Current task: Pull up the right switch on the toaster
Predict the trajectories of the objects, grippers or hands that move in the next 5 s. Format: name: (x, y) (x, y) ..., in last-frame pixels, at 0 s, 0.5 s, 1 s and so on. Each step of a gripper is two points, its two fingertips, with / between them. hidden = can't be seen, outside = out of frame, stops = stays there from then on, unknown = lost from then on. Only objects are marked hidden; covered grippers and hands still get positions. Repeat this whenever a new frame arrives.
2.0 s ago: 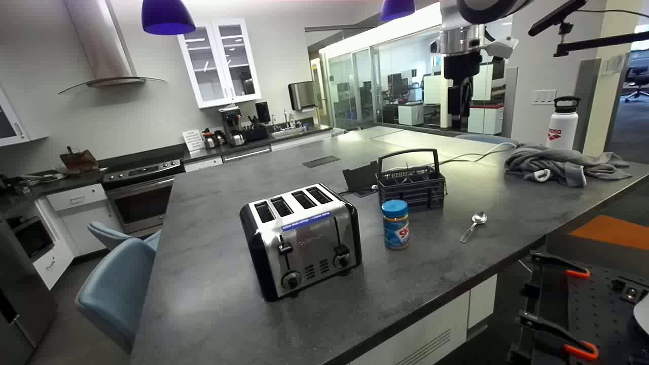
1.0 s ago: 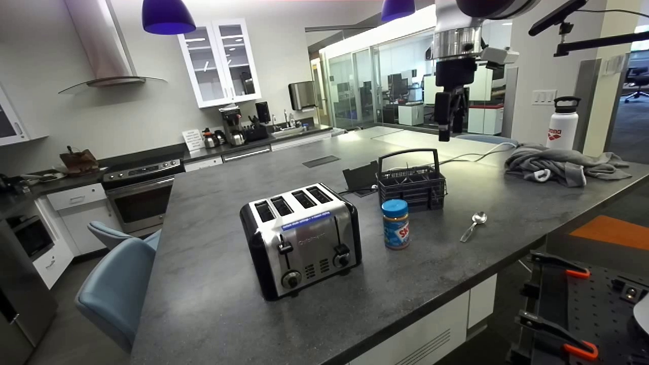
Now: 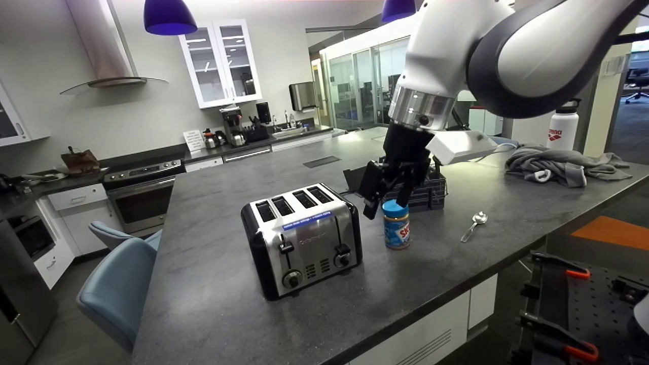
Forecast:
gripper: (399, 203)/(370, 214) (394, 207)/(364, 218) (394, 211)/(364, 223) (380, 235)/(355, 246) (351, 241)/(345, 243) (333, 258)/(332, 258) (323, 277)/(323, 277) (322, 279)/(321, 279) (321, 281)/(321, 281) (325, 273)/(325, 273) (330, 276)/(329, 276)

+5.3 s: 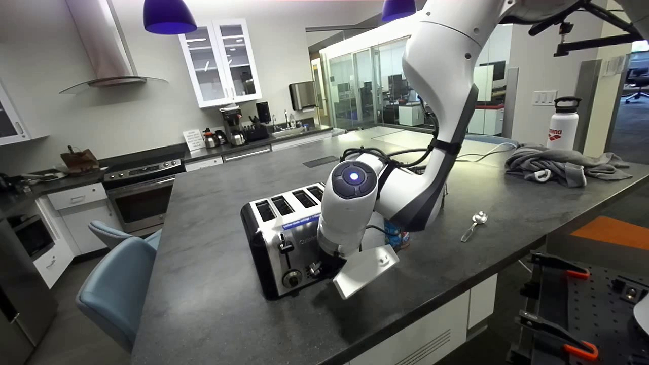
gripper: (329, 276)/(329, 276) (328, 276)/(328, 276) (326, 275)/(326, 275) (327, 274)/(326, 274) (326, 274)/(326, 274) (331, 275)/(331, 275) (337, 274)/(337, 275) (332, 278)/(332, 279) (326, 277)/(326, 277) (326, 276)/(326, 276) (334, 253)/(334, 253)

